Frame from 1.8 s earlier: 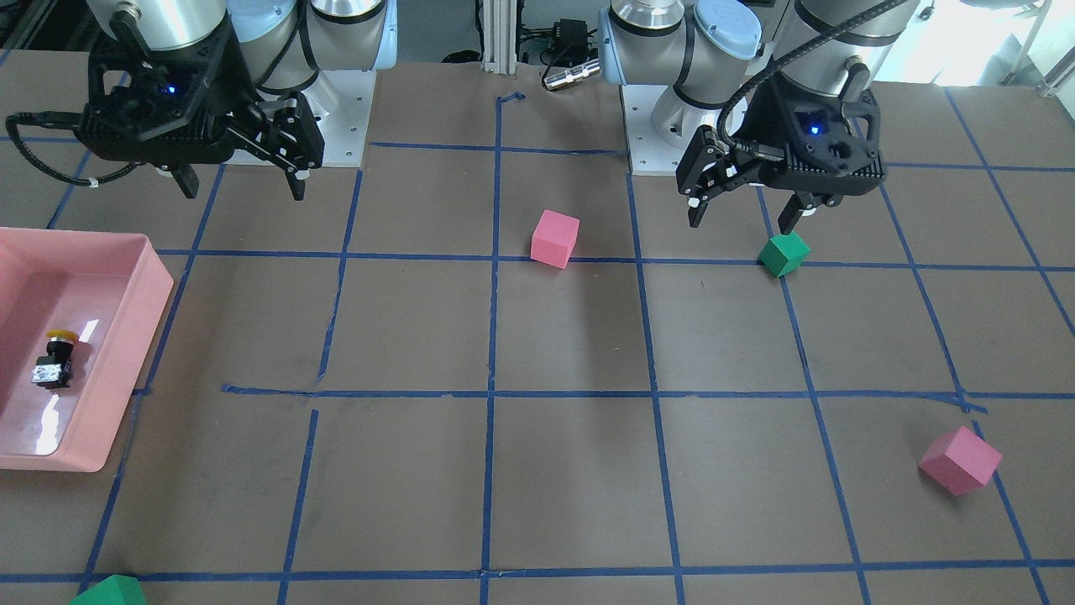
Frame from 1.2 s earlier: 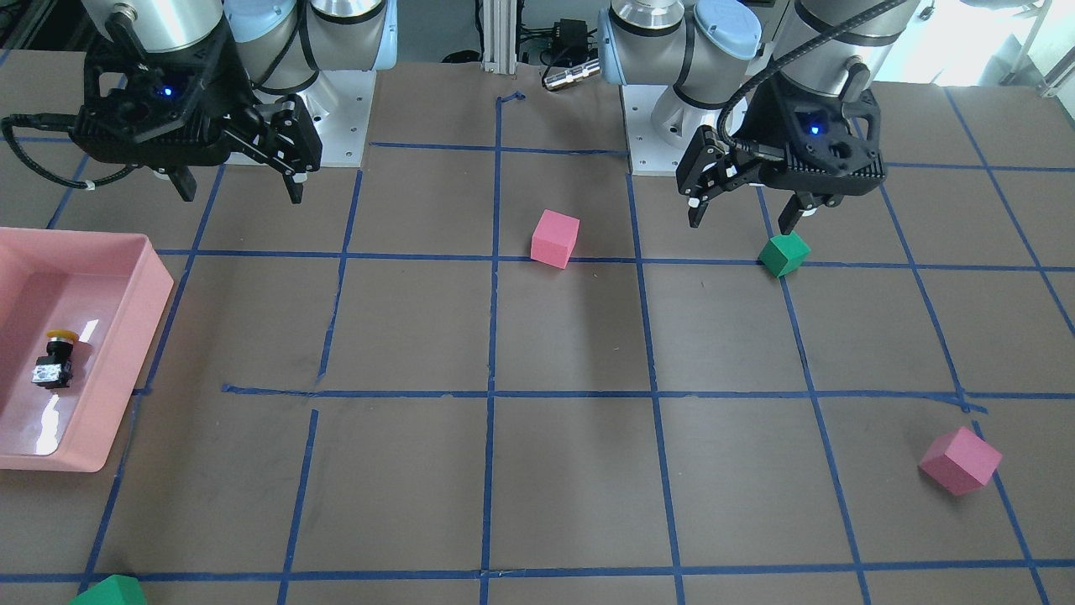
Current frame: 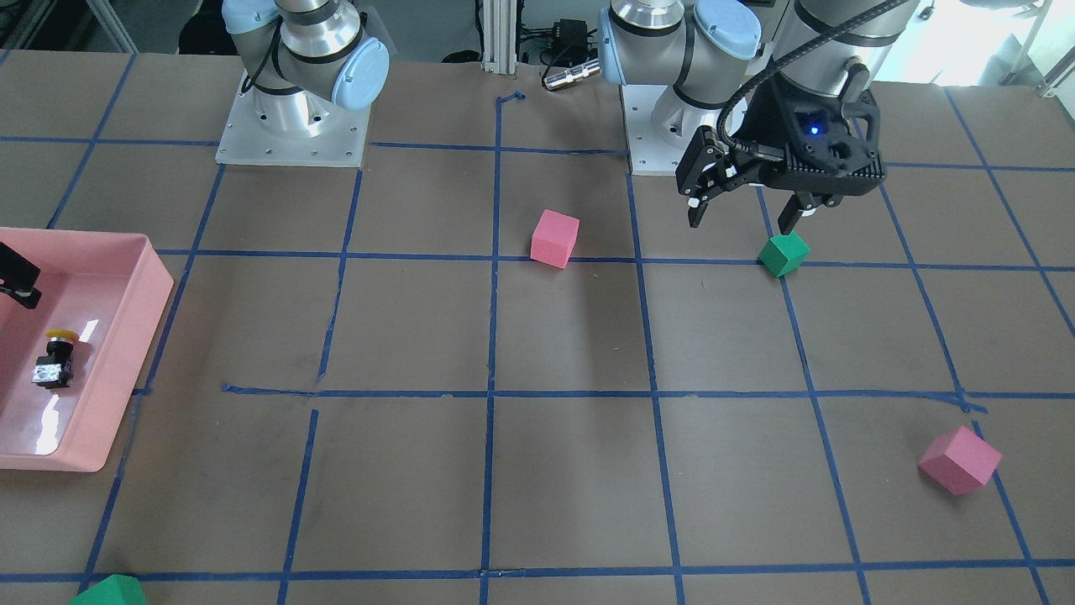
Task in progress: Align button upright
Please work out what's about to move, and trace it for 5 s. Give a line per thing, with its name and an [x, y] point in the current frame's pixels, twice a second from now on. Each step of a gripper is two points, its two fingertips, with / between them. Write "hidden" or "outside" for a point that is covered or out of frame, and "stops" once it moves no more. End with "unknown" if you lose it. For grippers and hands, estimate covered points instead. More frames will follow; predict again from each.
robot's right gripper: [35, 299]/outside [42, 331]/outside [52, 342]/outside [59, 353]/outside [63, 372]/outside [69, 373]/[3, 372] [72, 372]/[5, 374] [84, 371]/[18, 374] [92, 368]/[28, 372] [93, 366]/[41, 369] [84, 366]/[57, 368]

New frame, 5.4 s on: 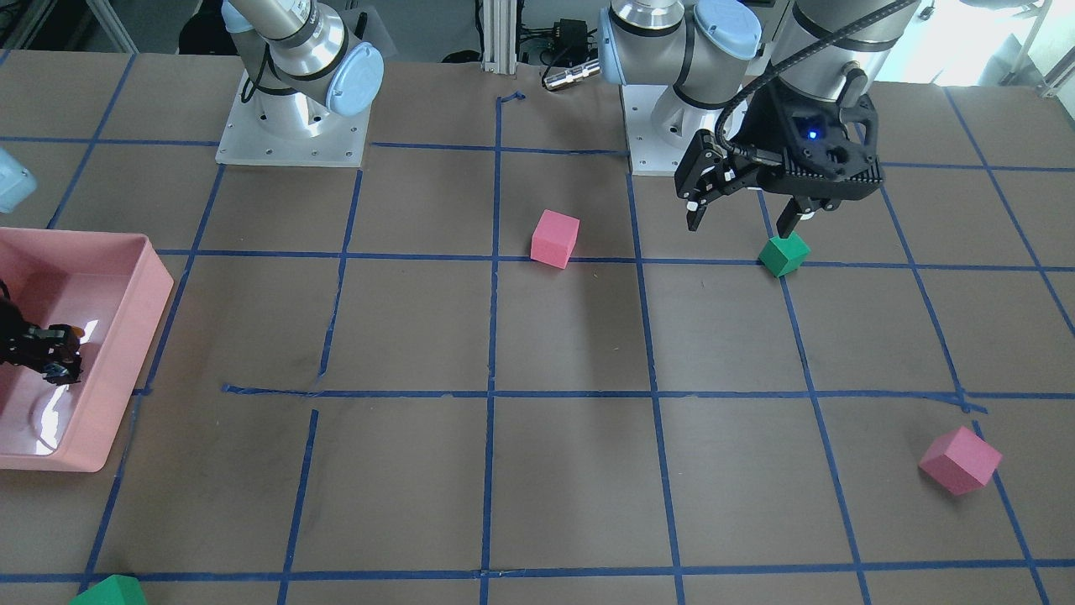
yellow-capped black push button: [64, 355] [79, 355] [94, 356] [109, 356] [298, 383] [427, 402] hidden hidden hidden hidden hidden
robot's right gripper: [79, 367]/[52, 368] [54, 358]/[26, 360] [44, 357]/[10, 358] [189, 377]/[155, 377] [352, 393]/[321, 391] [467, 409]/[440, 406] [517, 396]/[490, 395] [521, 394]/[495, 393] [518, 392]/[492, 391] [524, 390]/[484, 389] [534, 384]/[472, 383]

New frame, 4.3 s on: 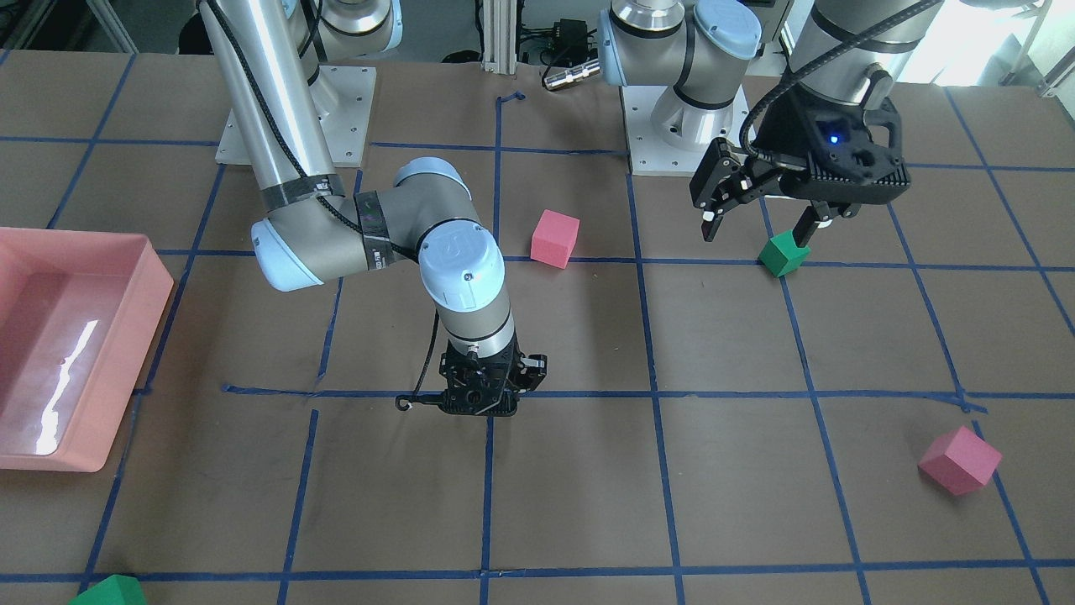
robot's left gripper: [792, 241]/[709, 236] [790, 241]/[708, 237] [789, 242]/[707, 237] [790, 241]/[707, 236] [791, 241]/[709, 237] [793, 239]/[711, 235] [791, 245]/[708, 241] [788, 245]/[706, 241] [797, 242]/[713, 236] [773, 254]/[691, 250] [678, 287]/[603, 289]
robot's right gripper: [517, 391]/[491, 390] [530, 390]/[479, 388] [508, 374]/[442, 376] [359, 318]/[281, 319] [273, 204]/[179, 201] [279, 188]/[183, 186] [279, 197]/[183, 197] stops

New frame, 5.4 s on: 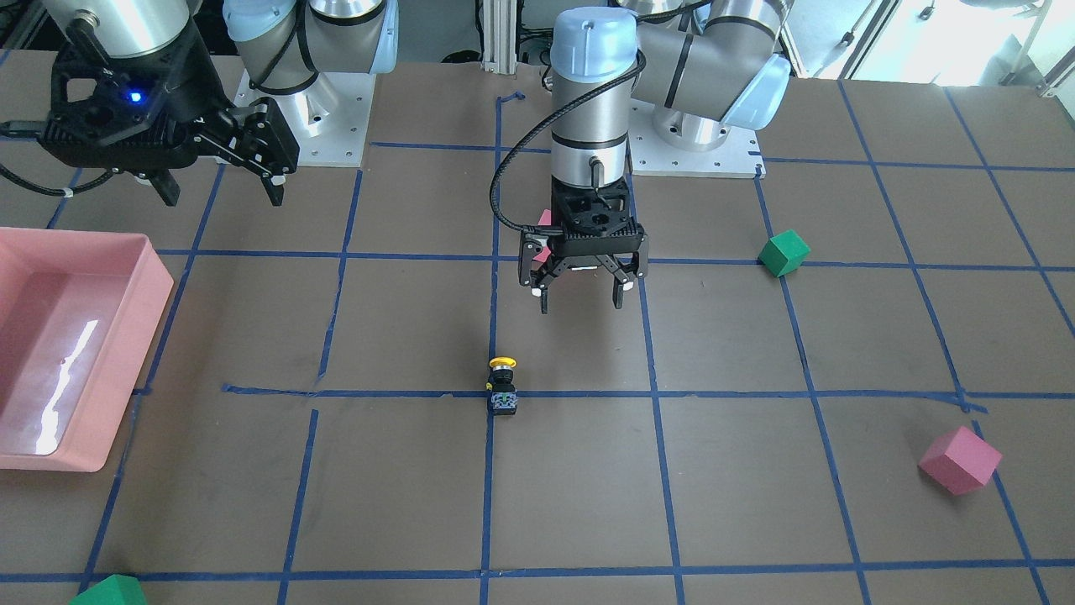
robot's left gripper: [618, 303]/[550, 308] [570, 322]/[516, 326] [543, 342]/[491, 344] [538, 353]/[483, 353] [528, 365]/[481, 365] [522, 370]/[483, 369] [511, 378]/[480, 378] [507, 379]/[483, 379] [517, 381]/[492, 382] [540, 393]/[514, 397] [523, 372]/[501, 383]

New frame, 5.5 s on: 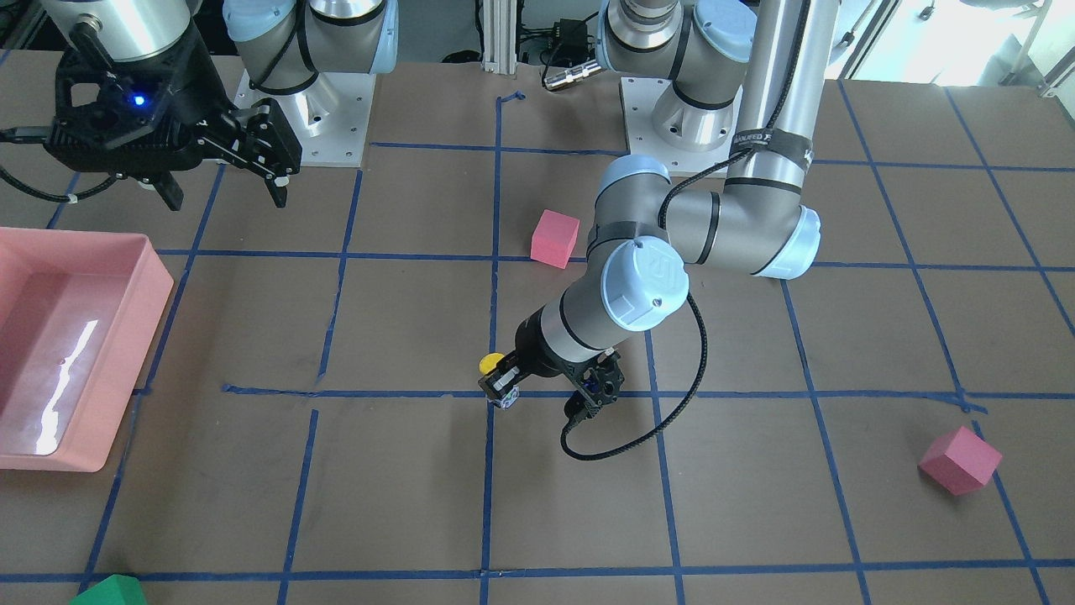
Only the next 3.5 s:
robot's left gripper: [497, 369]/[481, 385] [495, 366]/[481, 384] [505, 348]/[472, 390] [542, 334]/[503, 378] [634, 251]/[578, 281] [722, 185]/[654, 206] [769, 174]/[696, 190] [797, 248]/[721, 261]
robot's right gripper: [279, 200]/[184, 203] [276, 201]/[181, 204] [267, 200]/[170, 206] [267, 200]/[171, 207] [289, 208]/[194, 212] [299, 213]/[205, 215] stops

